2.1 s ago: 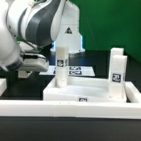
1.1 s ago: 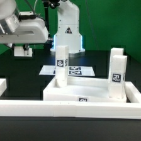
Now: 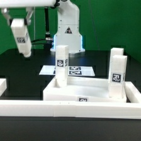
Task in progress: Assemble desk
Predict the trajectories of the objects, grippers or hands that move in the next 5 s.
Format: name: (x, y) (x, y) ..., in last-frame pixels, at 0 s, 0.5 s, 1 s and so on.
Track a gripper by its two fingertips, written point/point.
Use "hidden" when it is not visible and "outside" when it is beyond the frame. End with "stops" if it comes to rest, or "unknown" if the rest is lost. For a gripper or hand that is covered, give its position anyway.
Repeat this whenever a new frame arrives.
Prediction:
white desk leg: (22, 38) (33, 19) (36, 23) (46, 30) (48, 37) (48, 57) (48, 62) (52, 64) (55, 67) (54, 69) (54, 71)
gripper: (13, 28)/(23, 28) outside (30, 3)/(42, 3) (43, 17)/(55, 16) (43, 18)/(56, 17) (43, 38)/(55, 39) (45, 43)/(56, 44) (48, 45)/(60, 46) (50, 48)/(62, 49) (50, 53)/(62, 54) (46, 53)/(65, 55)

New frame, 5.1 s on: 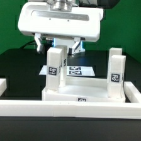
white desk leg: (54, 71) (54, 71) (54, 71) (54, 71) (54, 71) (55, 71) (59, 72) (61, 74) (58, 74) (58, 74) (60, 75)
white desk top with attached legs: (84, 90) (84, 90) (84, 90) (84, 90) (84, 90) (86, 90) (92, 91) stops
gripper: (45, 53)/(66, 55) (43, 52)/(69, 55) (40, 40)/(67, 38) (44, 54)/(71, 53) (42, 58)/(69, 58) (48, 58)/(62, 58) (54, 59)/(62, 60) (64, 60)/(64, 61) (60, 59)/(73, 62) (55, 61)/(77, 62) (54, 61)/(81, 62)

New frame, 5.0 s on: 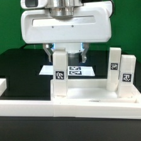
white desk leg: (60, 75) (62, 75) (61, 75) (60, 75) (57, 73) (57, 73) (59, 73) (61, 74) (62, 75) stops
gripper: (54, 61)/(81, 62) (60, 62)/(71, 62) (67, 62)/(71, 64) (66, 62)/(69, 65) (51, 62)/(66, 63) (50, 64)/(75, 63) (55, 64)/(68, 64) (60, 64)/(67, 65) (65, 65)/(65, 67) (62, 64)/(71, 68) (55, 65)/(73, 66)

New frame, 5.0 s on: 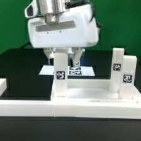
gripper: (55, 65)/(73, 66) (55, 63)/(82, 63) (61, 63)/(72, 64) (69, 63)/(73, 65) (70, 63)/(71, 66) (58, 64)/(75, 66) (50, 64)/(75, 64) (58, 65)/(75, 64) (59, 64)/(70, 65) (64, 64)/(67, 66) (67, 64)/(66, 66)

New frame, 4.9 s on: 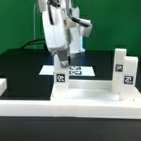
white desk leg: (61, 77) (61, 77) (61, 77) (62, 77) (62, 77) (61, 77) (61, 77) (60, 76) (58, 76) stops
white desk top with attached legs: (94, 93) (94, 93) (94, 93) (94, 93) (94, 93) (93, 93) (93, 93) (92, 92) (91, 92) stops
gripper: (67, 64)/(66, 66) (62, 65)/(73, 67) (55, 66)/(74, 67) (53, 67)/(80, 67) (57, 67)/(69, 67) (62, 66)/(68, 68) (67, 67)/(67, 69) (68, 66)/(65, 69) (68, 66)/(62, 69) (72, 66)/(60, 69) (80, 41)/(65, 42)

